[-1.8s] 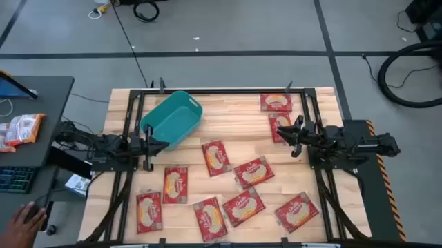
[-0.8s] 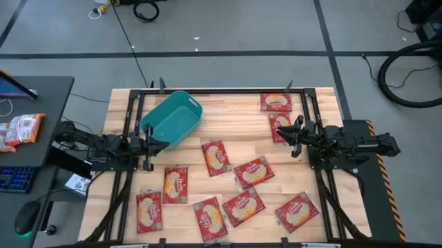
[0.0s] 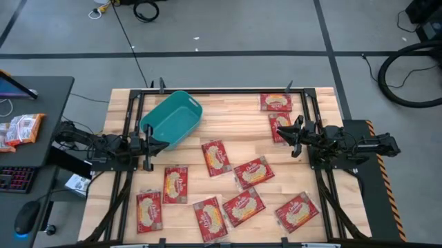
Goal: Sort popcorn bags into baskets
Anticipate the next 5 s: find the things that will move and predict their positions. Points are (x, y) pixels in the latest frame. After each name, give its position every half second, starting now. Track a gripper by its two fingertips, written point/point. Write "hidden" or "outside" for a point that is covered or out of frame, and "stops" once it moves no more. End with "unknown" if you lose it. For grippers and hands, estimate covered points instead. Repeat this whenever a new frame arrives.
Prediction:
red popcorn bag: (216, 158) (216, 158) (216, 158) (216, 158) (216, 158) (216, 158) (216, 158) (217, 158) (218, 157) (219, 156) (205, 139)
robot's left gripper: (169, 144)/(169, 144) (164, 141)/(164, 142) (171, 145)/(170, 145) (185, 150)/(185, 151) (198, 155)/(198, 160) (209, 154)/(206, 163) (211, 160)/(205, 165) (213, 158)/(207, 163) (211, 161)/(208, 163) (210, 159)/(210, 159) (195, 145)/(195, 145)
robot's right gripper: (276, 131)/(277, 127) (281, 121)/(282, 118) (287, 115)/(288, 112) (283, 118)/(284, 115) (268, 130)/(268, 126) (258, 142)/(259, 138) (258, 148)/(258, 144) (258, 149)/(258, 144) (259, 148)/(258, 143) stops

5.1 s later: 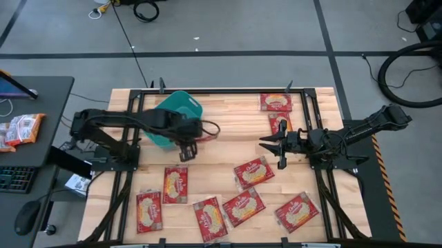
teal plastic basket: (171, 120) (168, 117) (164, 114) (164, 115) (164, 116) (164, 115) (163, 115) (164, 115) (167, 115) (170, 115) (173, 114)
red popcorn bag: (202, 134) (192, 126) (182, 118) (173, 115) (164, 112) (165, 116) (169, 121) (171, 121) (174, 121) (177, 121) (180, 121)
robot's left gripper: (192, 142)/(192, 142) (180, 124)/(180, 124) (176, 119)/(176, 119) (162, 112)/(162, 112) (162, 110)/(162, 110) (166, 113)/(167, 114) (170, 112)/(172, 119) (181, 113)/(183, 119) (197, 110)/(197, 116) (200, 111)/(201, 117) (201, 135)/(201, 141)

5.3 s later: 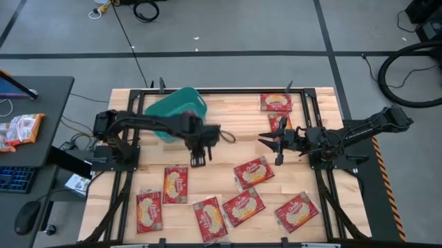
robot's left gripper: (200, 151)/(201, 157) (224, 154)/(223, 161) (231, 164)/(229, 170) (231, 165)/(229, 171) (227, 159)/(226, 165) (222, 154)/(221, 160) (222, 153)/(221, 160) (221, 156)/(220, 163) (220, 160)/(218, 167) (226, 159)/(223, 171) (222, 157)/(220, 169)
robot's right gripper: (257, 138)/(258, 134) (256, 136)/(257, 132) (256, 145)/(257, 141) (264, 168)/(265, 163) (260, 181)/(258, 175) (260, 187)/(257, 177) (262, 185)/(259, 176) (260, 182)/(259, 176) (257, 175)/(257, 175) (247, 167)/(247, 167) (242, 181)/(242, 176)

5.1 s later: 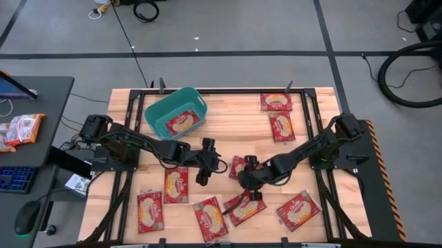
red popcorn bag: (248, 170) (248, 170) (248, 171) (248, 169) (248, 165) (244, 164) (241, 165) (236, 163) (226, 152) (216, 143) (207, 135)
robot's left gripper: (221, 156)/(219, 168) (219, 156)/(217, 168) (218, 156)/(217, 168) (219, 158)/(217, 170) (224, 164)/(221, 176) (229, 164)/(227, 176) (231, 163)/(230, 171) (226, 164)/(225, 166) (212, 151)/(212, 152) (202, 143)/(202, 145) (193, 136)/(194, 138)
robot's right gripper: (242, 184)/(241, 177) (244, 186)/(243, 175) (246, 184)/(245, 176) (247, 180)/(247, 180) (246, 174)/(246, 174) (241, 172)/(241, 172) (237, 175)/(237, 175) (238, 171)/(239, 166) (244, 155)/(245, 149) (246, 152)/(248, 147) (248, 152)/(249, 147)

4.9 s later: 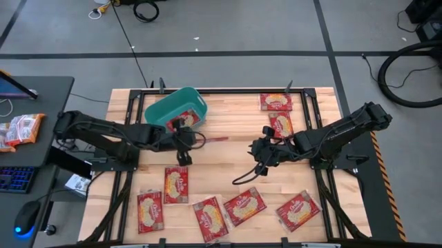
red popcorn bag: (211, 140) (192, 117) (182, 110) (178, 113) (175, 116) stops
robot's left gripper: (196, 140)/(197, 141) (178, 121)/(178, 122) (170, 114)/(170, 115) (166, 116)/(168, 118) (177, 122)/(181, 129) (192, 129)/(195, 137) (195, 132)/(197, 140) stops
robot's right gripper: (248, 152)/(249, 147) (247, 152)/(249, 147) (247, 154)/(248, 148) (246, 156)/(247, 151) (248, 154)/(249, 149) (250, 158)/(251, 153) (252, 176)/(250, 171) (267, 147)/(270, 143) (271, 138)/(275, 133) (273, 133)/(278, 128) (274, 133)/(277, 130)

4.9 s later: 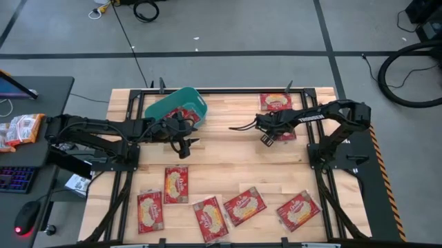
red popcorn bag: (282, 126) (279, 127) (262, 138) (246, 151) (241, 155) (237, 157) (233, 155) (229, 150) (215, 138) (198, 125) (184, 115)
robot's left gripper: (198, 130)/(199, 139) (198, 132)/(200, 141) (204, 140)/(205, 149) (208, 143)/(208, 152) (217, 148)/(217, 159) (223, 147)/(223, 160) (223, 149)/(223, 160) (222, 154)/(222, 156) (206, 141)/(206, 143) (188, 129)/(189, 131) (171, 121)/(172, 123)
robot's right gripper: (273, 133)/(277, 129) (274, 135)/(274, 135) (263, 147)/(263, 147) (249, 155)/(249, 155) (243, 157)/(243, 157) (239, 156)/(239, 156) (233, 154)/(233, 154) (231, 153)/(231, 150) (237, 142)/(238, 136) (237, 144)/(238, 139) (238, 145)/(238, 140)

